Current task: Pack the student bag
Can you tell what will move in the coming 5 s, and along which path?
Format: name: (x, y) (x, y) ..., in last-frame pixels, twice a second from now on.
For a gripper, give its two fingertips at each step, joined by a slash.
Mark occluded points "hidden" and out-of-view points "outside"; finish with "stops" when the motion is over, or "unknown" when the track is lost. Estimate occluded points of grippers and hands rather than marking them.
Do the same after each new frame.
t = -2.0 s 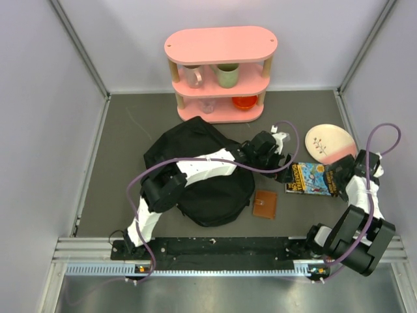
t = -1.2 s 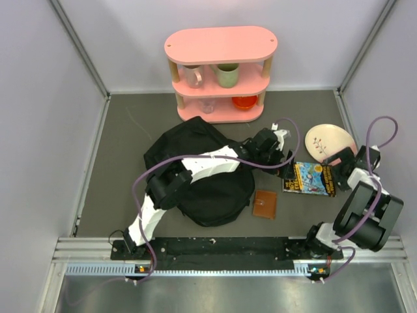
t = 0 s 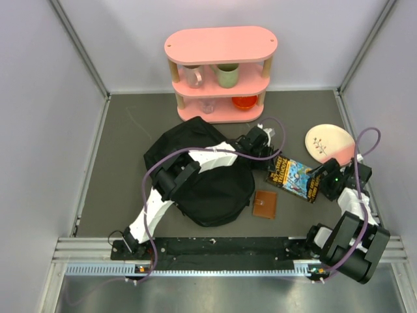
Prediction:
colourful paperback book: (294, 177) (284, 176) (275, 174) (264, 171) (253, 165) (253, 162) (252, 159) (249, 163) (245, 179) (247, 183) (251, 178)
robot's left gripper: (272, 171)/(276, 171) (278, 165)/(278, 165) (265, 164)/(265, 164) (246, 158)/(246, 158) (234, 158)/(234, 158) (233, 159)/(233, 159) (234, 150)/(234, 150) (219, 160)/(232, 159) (214, 187)/(228, 184) (221, 192)/(234, 189) (226, 188)/(234, 187)
robot's right gripper: (307, 173)/(318, 188) (306, 173)/(317, 187) (288, 173)/(296, 186) (281, 174)/(287, 187) (272, 170)/(276, 181) (262, 167)/(264, 178) (263, 167)/(262, 171) (264, 167)/(264, 169) (259, 182)/(265, 191) (258, 183)/(264, 192) (261, 180)/(262, 181)

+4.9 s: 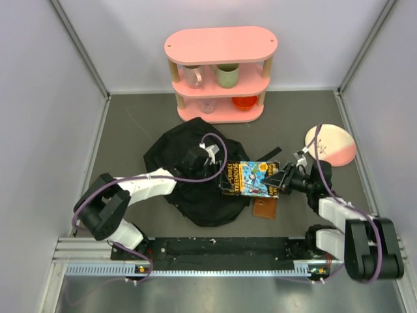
colourful paperback book: (251, 179) (253, 168) (253, 164) (252, 164) (247, 171) (251, 171) (253, 169) (277, 162) (300, 163) (306, 165) (305, 167)
robot's left gripper: (227, 189)/(233, 188) (215, 164)/(230, 164) (222, 154)/(235, 155) (236, 154)/(237, 155) (234, 160)/(235, 161) (239, 159)/(239, 160) (228, 154)/(238, 157) (205, 172)/(226, 177) (232, 189)/(249, 206) (232, 198)/(242, 211) (237, 203)/(237, 203)
robot's right gripper: (261, 180)/(262, 182) (264, 171)/(264, 172) (265, 166)/(265, 167) (266, 165)/(264, 166) (262, 171)/(264, 173) (263, 174)/(263, 175) (263, 175)/(263, 175) (279, 167)/(280, 168) (308, 167)/(310, 169) (309, 171)/(311, 173) (307, 172)/(309, 174)

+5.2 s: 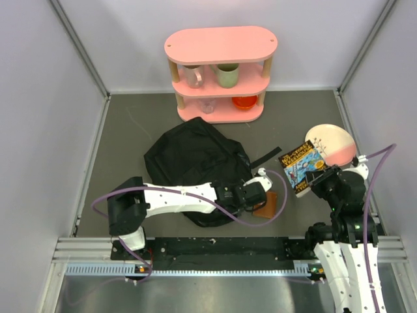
colourful paperback book: (304, 168) (294, 170) (281, 173) (266, 179) (246, 175) (226, 170) (211, 168) (199, 166) stops
robot's left gripper: (237, 201)/(237, 201) (226, 177)/(226, 177) (214, 151)/(214, 151) (217, 142)/(217, 142) (218, 143)/(218, 143) (216, 145)/(216, 145) (209, 146)/(209, 146) (208, 146)/(208, 146) (208, 147)/(208, 147) (207, 149)/(207, 149) (208, 154)/(208, 154)
robot's right gripper: (307, 172)/(309, 174) (303, 173)/(305, 175) (287, 178)/(288, 179) (274, 181)/(275, 183) (255, 181)/(256, 183) (233, 171)/(235, 172) (200, 163)/(202, 164) (204, 167)/(215, 173) (208, 171)/(208, 171) (204, 162)/(209, 166) (224, 162)/(236, 167)

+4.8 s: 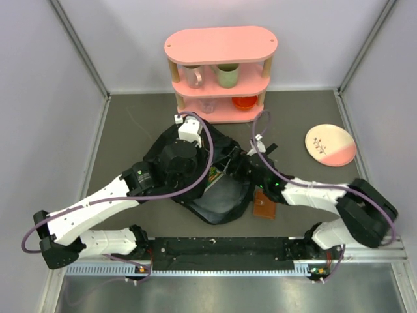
robot's left gripper: (207, 152)/(207, 152) (209, 160)/(214, 161) (194, 170)/(216, 177) (170, 187)/(193, 185) (167, 201)/(188, 195) (167, 195)/(186, 186) (171, 194)/(184, 188) (173, 188)/(173, 188) (163, 183)/(177, 177) (165, 189)/(177, 183) (171, 187)/(173, 185)
robot's right gripper: (214, 164)/(226, 169) (251, 157)/(265, 163) (262, 164)/(277, 172) (252, 159)/(267, 165) (243, 164)/(256, 169) (248, 162)/(262, 167) (253, 165)/(268, 169) (252, 170)/(266, 172) (232, 190)/(244, 185) (207, 209)/(220, 203) (190, 208)/(203, 205)

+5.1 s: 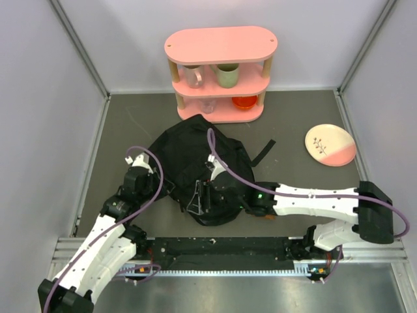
robot's right gripper: (188, 208)/(200, 205) (181, 211)/(191, 210) (181, 209)/(190, 208) (183, 207)/(186, 207) (183, 206)/(184, 206) (191, 208)/(191, 208) (187, 213)/(190, 212) (183, 212)/(191, 210) (183, 210)/(192, 208) (182, 208)/(193, 207) (182, 220)/(200, 216)

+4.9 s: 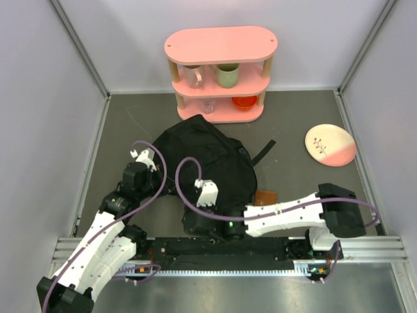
robot's left gripper: (175, 184)/(176, 184) (176, 183)/(176, 183) (175, 184)/(176, 184) (176, 184)/(176, 184) (176, 184)/(176, 184) (176, 184)/(176, 184) (176, 185)/(176, 185) (176, 184)/(176, 184) (175, 185)/(176, 185) (175, 185)/(175, 185) (171, 191)/(183, 188)
robot's right gripper: (182, 220)/(197, 217) (197, 194)/(220, 194) (194, 205)/(217, 206) (180, 222)/(196, 221) (183, 211)/(196, 211) (180, 208)/(193, 209) (188, 202)/(195, 203) (187, 200)/(190, 200) (189, 201)/(189, 201) (206, 213)/(207, 213) (210, 220)/(210, 220)

